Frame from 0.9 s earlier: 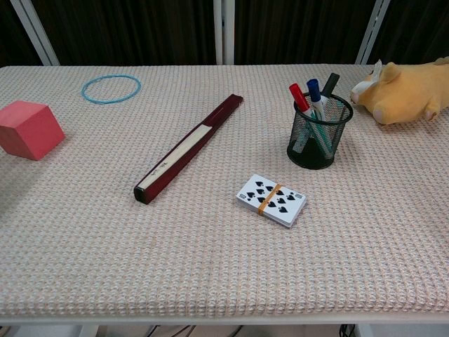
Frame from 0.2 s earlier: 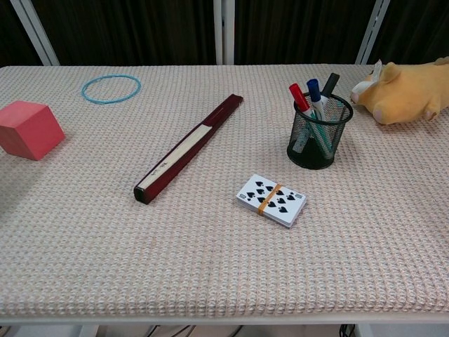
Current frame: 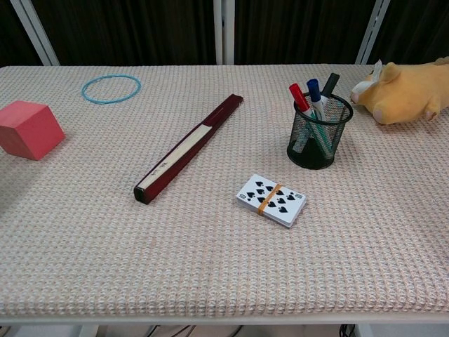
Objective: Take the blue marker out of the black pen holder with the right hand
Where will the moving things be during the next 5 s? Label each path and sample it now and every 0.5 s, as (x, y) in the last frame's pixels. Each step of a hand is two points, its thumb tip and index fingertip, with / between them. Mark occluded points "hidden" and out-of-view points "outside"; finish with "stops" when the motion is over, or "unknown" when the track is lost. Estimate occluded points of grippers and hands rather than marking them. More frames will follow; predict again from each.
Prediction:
blue-capped marker: (320, 114) (320, 114) (320, 114) (320, 114) (320, 114) (320, 115) (319, 115) (318, 113) (329, 97) (368, 58) (431, 113)
right robot hand: outside outside (364, 119)/(332, 48) (335, 114)/(309, 73) (326, 111)/(310, 85) (324, 112)/(311, 89) (319, 111)/(309, 96) (321, 110)/(313, 98) (332, 97)/(325, 85) (374, 60)/(366, 45) outside

